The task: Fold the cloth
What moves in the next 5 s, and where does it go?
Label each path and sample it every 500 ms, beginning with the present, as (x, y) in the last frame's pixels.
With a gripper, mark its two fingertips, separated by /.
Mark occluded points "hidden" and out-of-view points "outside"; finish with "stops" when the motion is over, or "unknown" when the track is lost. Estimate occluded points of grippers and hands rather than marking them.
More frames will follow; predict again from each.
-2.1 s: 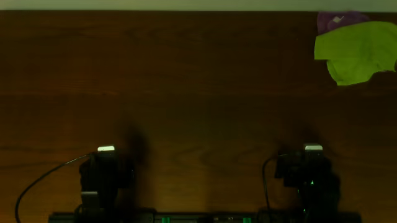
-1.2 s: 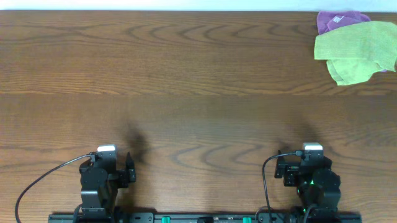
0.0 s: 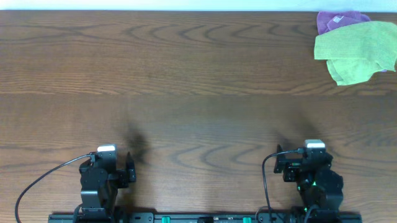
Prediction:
light green cloth: (359, 42) (359, 42) (359, 42) (359, 42) (359, 42) (359, 42) (359, 42) (349, 44) (323, 48) (298, 53) (280, 76)
robot's right gripper: (278, 145)/(311, 144) (293, 114)/(327, 111) (310, 76)/(330, 90) (363, 52)/(383, 73) (382, 45)/outside (375, 45)/(389, 61) (363, 49)/(368, 53) (375, 31)/(375, 31) (333, 38)/(333, 38) (312, 38)/(312, 38) (293, 72)/(293, 72)

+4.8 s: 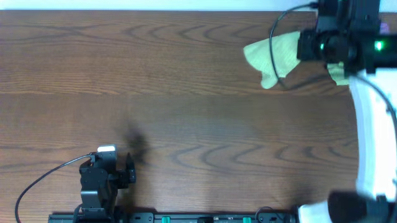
light green cloth: (282, 56) (277, 107) (259, 119) (245, 105) (242, 101) (242, 101) (242, 101) (242, 101) (242, 102) (242, 102) (240, 100)
robot's right gripper: (301, 46)/(301, 46) (270, 101)/(270, 101) (262, 103)/(262, 103) (243, 77)/(243, 77) (214, 96)/(242, 83) (224, 115)/(239, 109) (214, 111)/(228, 106) (224, 93)/(238, 90) (216, 96)/(229, 94) (216, 95)/(226, 94) (216, 87)/(216, 87)

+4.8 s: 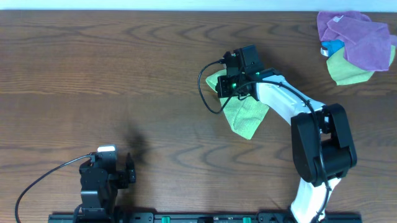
light green cloth: (241, 102) (238, 97) (216, 83) (193, 85) (198, 92) (208, 98) stops
robot's right gripper: (216, 88)/(216, 88) (216, 75)/(216, 75) (198, 52)/(198, 52) (194, 66)/(194, 66) (234, 83)/(234, 83) (209, 79)/(209, 79) (196, 81)/(221, 63) (213, 108)/(239, 92) (227, 132)/(257, 116) (220, 136)/(247, 123) (208, 125)/(235, 112)

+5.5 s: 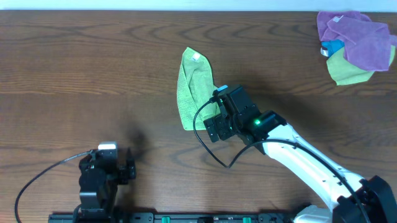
robot's left gripper: (97, 151)/(128, 150) (139, 135)/(165, 152) (154, 140)/(174, 165) (157, 140)/(176, 168) (167, 128)/(183, 150) (201, 100)/(214, 115) (199, 65)/(212, 73) (202, 66)/(203, 66) (191, 58)/(191, 58) (182, 48)/(183, 48) (186, 60)/(186, 60)
robot's right gripper: (207, 126)/(233, 113) (206, 130)/(232, 117) (208, 126)/(234, 114) (238, 110)/(268, 103) (246, 130)/(277, 123) (245, 133)/(275, 128) (245, 129)/(271, 125) (254, 127)/(264, 126) (259, 127)/(259, 127) stops

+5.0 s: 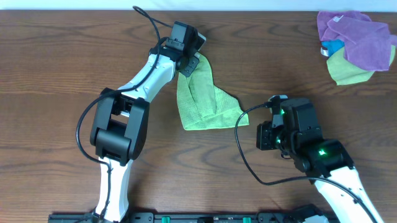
light green cloth: (206, 97) (205, 98) (205, 99) (201, 105) (200, 105) (200, 105) (200, 105) (200, 105) (202, 106) (205, 107) (205, 108)
robot's left gripper: (186, 60)/(186, 60) (190, 65)/(190, 65) (183, 73)/(184, 73) (170, 85)/(170, 85) (166, 86)/(166, 86) (167, 86)/(168, 86) (170, 85)/(170, 85) (170, 85)/(170, 85) (170, 84)/(171, 84) (168, 74)/(169, 75) (168, 65)/(169, 65)
robot's right gripper: (258, 128)/(258, 128) (258, 128)/(258, 128) (258, 128)/(258, 128) (258, 130)/(258, 130) (222, 129)/(222, 129) (218, 127)/(218, 127) (233, 118)/(233, 118) (235, 112)/(235, 112) (241, 122)/(241, 122) (247, 131)/(247, 131) (246, 116)/(246, 116)

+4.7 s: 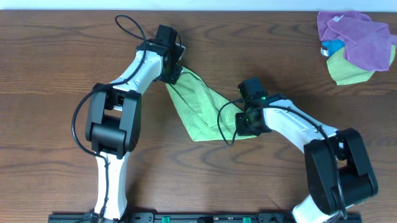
light green cloth: (205, 108) (205, 108) (205, 108) (205, 108) (205, 108) (205, 108) (205, 108) (205, 108) (205, 108) (208, 104) (216, 102)
robot's left gripper: (168, 76)/(168, 76) (166, 56)/(166, 57) (162, 104)/(163, 104) (162, 130)/(162, 130) (163, 132)/(163, 132) (163, 132)/(163, 132) (163, 132)/(163, 132) (163, 132)/(163, 132) (163, 131)/(163, 131) (164, 127)/(165, 128) (179, 117)/(179, 117)
robot's right gripper: (246, 130)/(246, 130) (249, 110)/(249, 110) (235, 102)/(235, 102) (221, 122)/(229, 120) (213, 126)/(223, 122) (214, 123)/(219, 121) (211, 122)/(224, 117) (213, 120)/(223, 117) (214, 120)/(214, 120) (223, 96)/(223, 96) (250, 82)/(250, 82)

